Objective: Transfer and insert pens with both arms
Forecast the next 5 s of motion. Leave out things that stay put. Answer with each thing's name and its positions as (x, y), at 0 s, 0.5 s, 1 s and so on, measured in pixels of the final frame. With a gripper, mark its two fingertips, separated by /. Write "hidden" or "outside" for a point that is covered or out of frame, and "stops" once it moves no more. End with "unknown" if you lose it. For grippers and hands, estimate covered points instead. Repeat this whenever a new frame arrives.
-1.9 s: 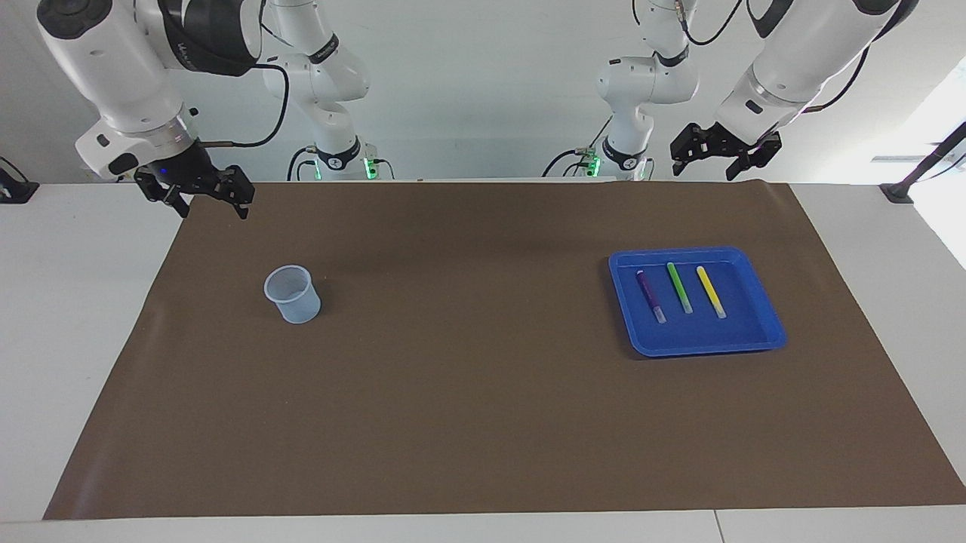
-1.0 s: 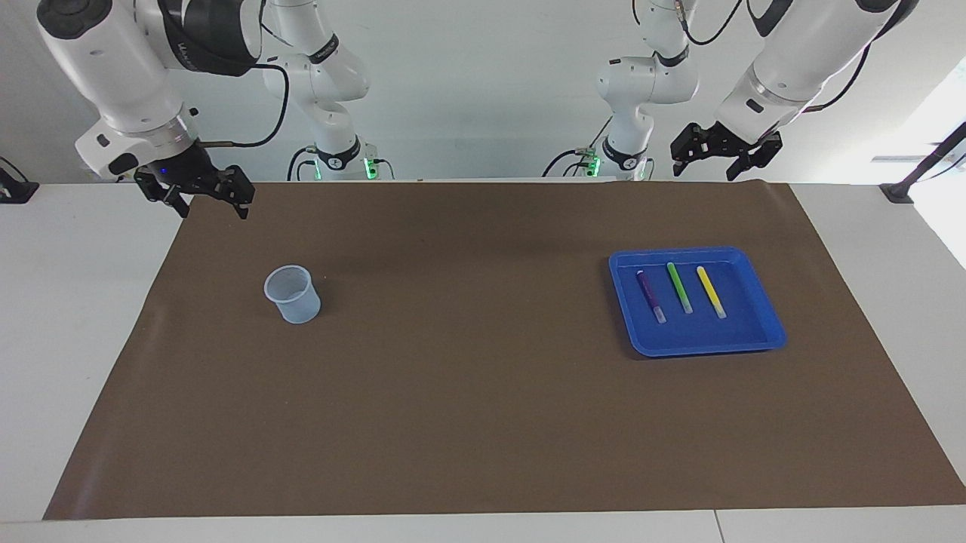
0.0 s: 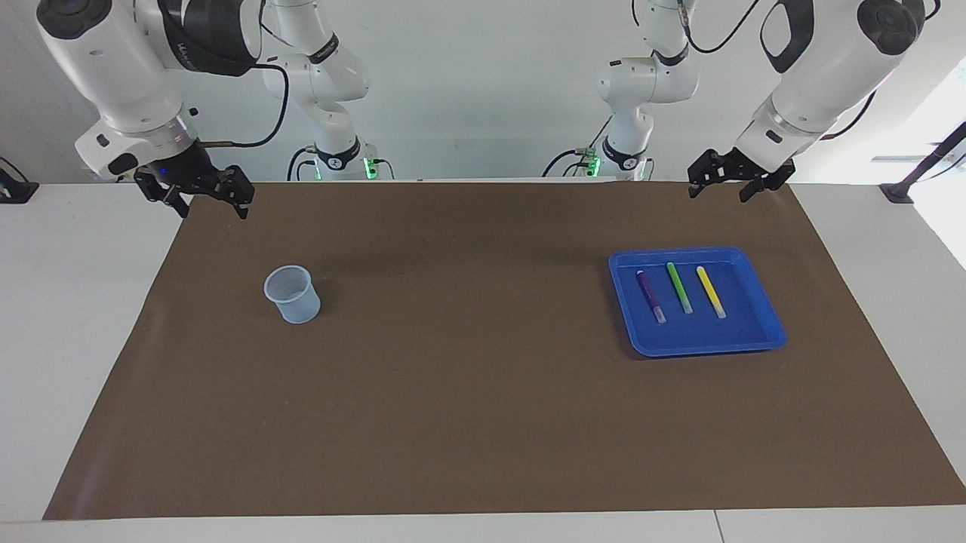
yellow pen: (711, 293) (711, 293) (711, 293) (711, 293) (711, 293) (713, 293) (719, 291) (695, 268) (640, 238) (565, 210) (529, 208)
robot's left gripper: (696, 195)/(742, 199) (702, 233)/(742, 236) (702, 259)/(740, 264) (696, 285)/(732, 288) (697, 289)/(725, 292) (711, 292)/(718, 293) (714, 292)/(720, 292) (708, 269)/(715, 269) (629, 235)/(633, 230) (559, 215)/(560, 208) (518, 216)/(517, 208)
robot's right gripper: (187, 213)/(242, 215) (187, 213)/(242, 215) (187, 213)/(242, 215) (188, 214)/(243, 215) (189, 214)/(245, 215) (193, 214)/(248, 214) (200, 215)/(255, 214) (234, 220)/(284, 213) (286, 220)/(328, 210) (383, 214)/(413, 206) (443, 205)/(475, 194)

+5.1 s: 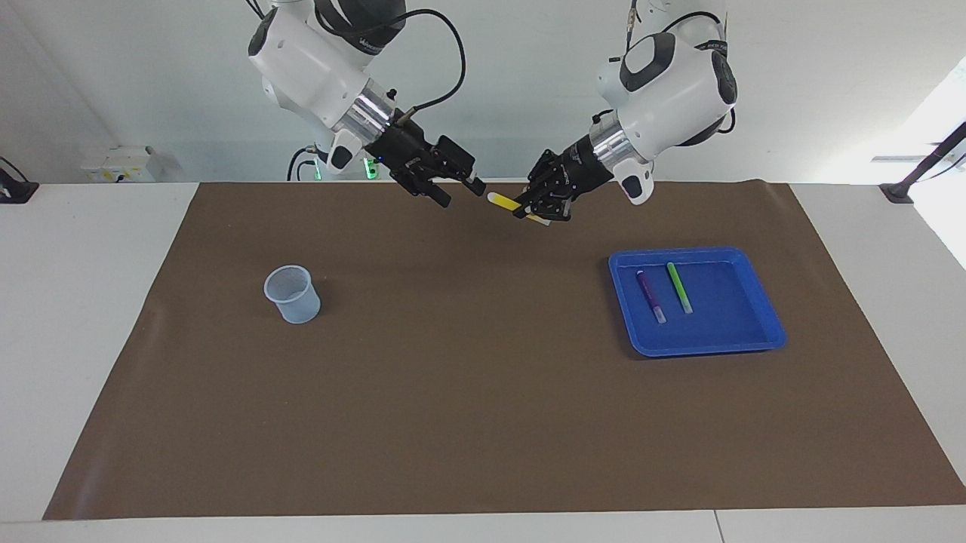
yellow pen: (519, 208) (518, 211) (518, 213) (516, 213) (515, 213) (515, 213) (514, 213) (511, 214) (464, 226) (360, 238) (286, 262)
robot's left gripper: (517, 216)/(516, 208) (517, 217)/(515, 210) (518, 220)/(515, 212) (515, 219)/(512, 211) (515, 219)/(512, 211) (515, 219)/(512, 211) (516, 220)/(513, 212) (520, 222)/(512, 200) (561, 238)/(548, 199) (623, 248)/(624, 215) (650, 255)/(677, 239)
robot's right gripper: (450, 203)/(483, 191) (466, 196)/(500, 184) (478, 202)/(509, 190) (489, 202)/(512, 192) (489, 205)/(508, 197) (490, 206)/(507, 200) (495, 207)/(501, 204) (491, 209)/(497, 207) (449, 220)/(457, 218) (314, 229)/(324, 227) (275, 254)/(284, 252)

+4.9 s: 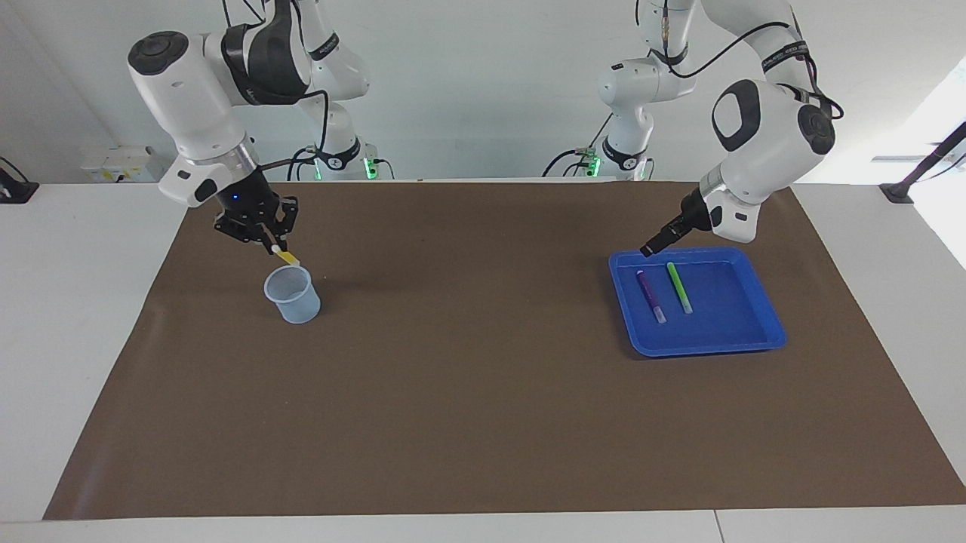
yellow pen: (288, 258) (274, 281) (279, 285) (287, 288) (291, 292) stops
green pen: (679, 288) (679, 288) (679, 288) (679, 288) (679, 288) (680, 288) (684, 285) (684, 274) (657, 252) (592, 233) (563, 227)
robot's left gripper: (646, 254)/(670, 235) (662, 273)/(698, 270) (662, 283)/(699, 283) (667, 288)/(702, 288) (667, 292)/(697, 293) (679, 295)/(687, 295) (680, 295)/(687, 295) (688, 283)/(695, 282) (659, 262)/(663, 258) (591, 238)/(593, 233) (557, 233)/(557, 226)
robot's right gripper: (274, 251)/(283, 249) (257, 272)/(266, 270) (260, 278)/(269, 275) (266, 279)/(279, 276) (259, 269)/(305, 255) (341, 251)/(376, 235) (427, 229)/(453, 222) (446, 223)/(469, 219) (467, 225)/(493, 219) (483, 222)/(510, 213) (504, 219)/(533, 207)

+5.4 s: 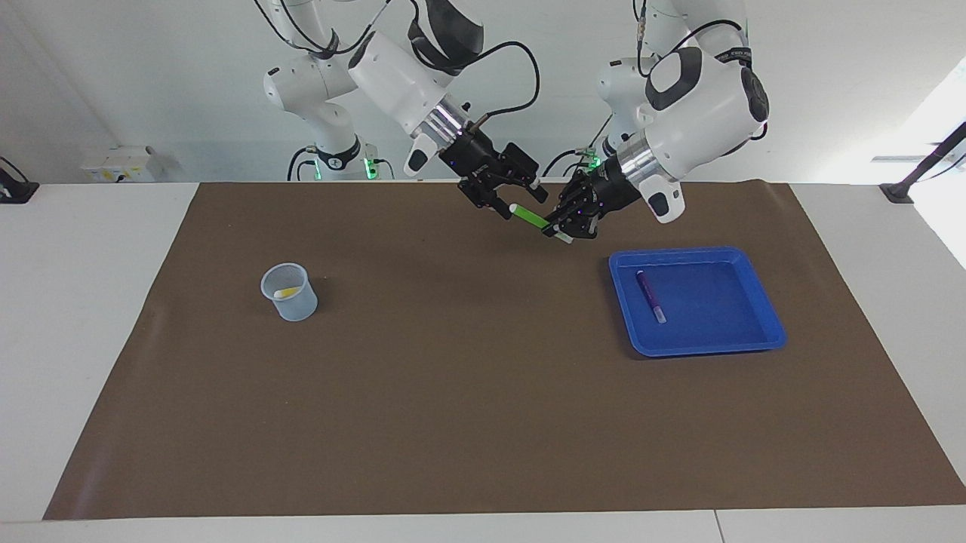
green pen: (540, 223) (540, 223) (540, 223) (539, 222) (540, 222) (514, 226) (433, 231) (332, 245) (272, 268) (278, 278) (286, 291)
robot's left gripper: (547, 234)/(547, 227) (547, 234)/(546, 227) (546, 233)/(546, 225) (545, 232)/(545, 225) (547, 232)/(546, 225) (550, 239)/(548, 217) (607, 249)/(612, 218) (633, 251)/(665, 241) (634, 277)/(671, 273) (634, 290)/(667, 287) (640, 300)/(672, 298)
robot's right gripper: (512, 216)/(544, 200) (513, 222)/(539, 210) (518, 221)/(539, 211) (523, 220)/(539, 212) (528, 219)/(535, 216) (521, 222)/(527, 219) (419, 228)/(427, 226) (296, 241)/(306, 238) (263, 266)/(273, 262) (269, 273)/(278, 269) (264, 278)/(288, 268)

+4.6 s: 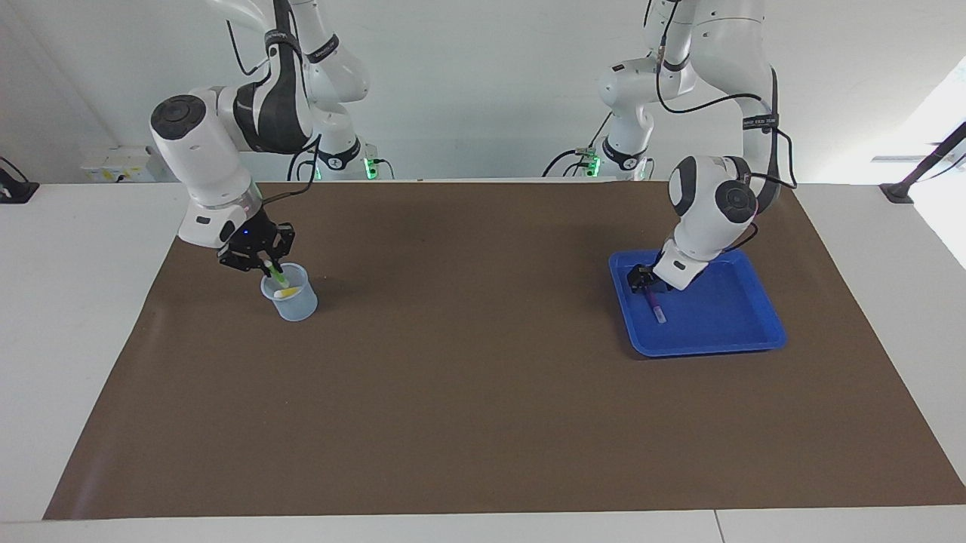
green pen: (279, 279) (287, 293) stops
purple pen: (651, 296) (651, 296) (652, 296) (658, 295) (665, 282) (657, 254) (604, 240) (550, 238) (536, 239) (527, 240) (526, 239)
robot's left gripper: (635, 292)/(668, 289) (640, 301)/(672, 299) (647, 304)/(666, 303) (656, 305)/(663, 304) (664, 292)/(671, 291) (663, 263)/(669, 260) (609, 251)/(611, 245) (555, 249)/(556, 242) (537, 251)/(536, 243) stops
robot's right gripper: (270, 275)/(279, 271) (260, 278)/(291, 266) (264, 267)/(312, 248) (339, 250)/(383, 231) (388, 236)/(424, 223) (423, 236)/(454, 224) (444, 234)/(473, 223) (472, 224)/(501, 212) (487, 221)/(515, 210) (496, 228)/(519, 218) (496, 232)/(514, 224)

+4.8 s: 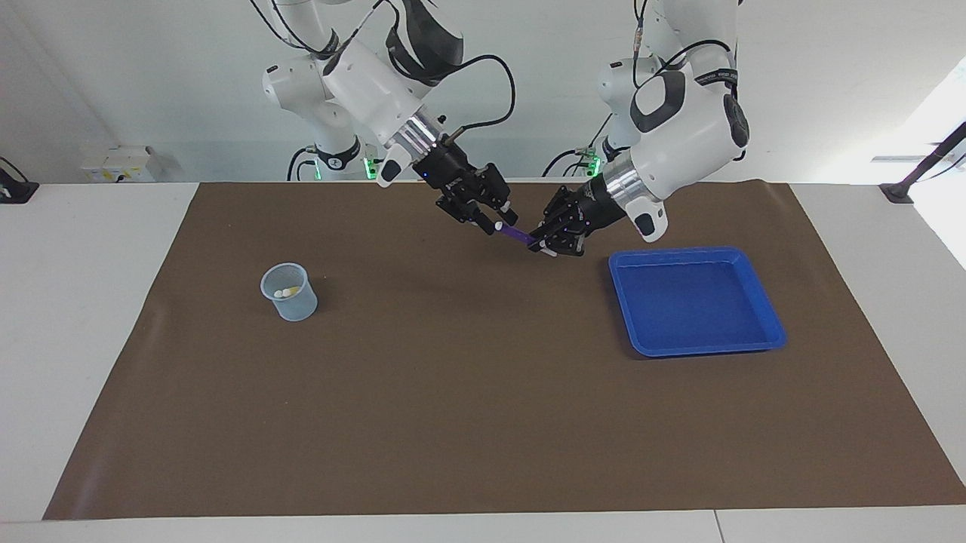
purple pen: (527, 240) (525, 238) (524, 238) (507, 243) (417, 249) (309, 256) (287, 265) (289, 283) (290, 298) stops
robot's left gripper: (533, 249)/(532, 242) (532, 249)/(531, 241) (532, 249)/(531, 242) (533, 255)/(530, 233) (542, 261)/(540, 223) (577, 266)/(583, 235) (601, 267)/(611, 239) (634, 265)/(652, 240) (636, 260)/(663, 239) (658, 253)/(691, 235) (690, 220)/(733, 216)
robot's right gripper: (495, 231)/(515, 222) (498, 231)/(513, 225) (504, 230)/(510, 227) (498, 234)/(504, 232) (404, 246)/(412, 242) (289, 251)/(298, 247) (278, 264)/(286, 260) (279, 266)/(293, 259) (227, 242)/(280, 223) (196, 211)/(252, 198) (194, 223)/(250, 217)

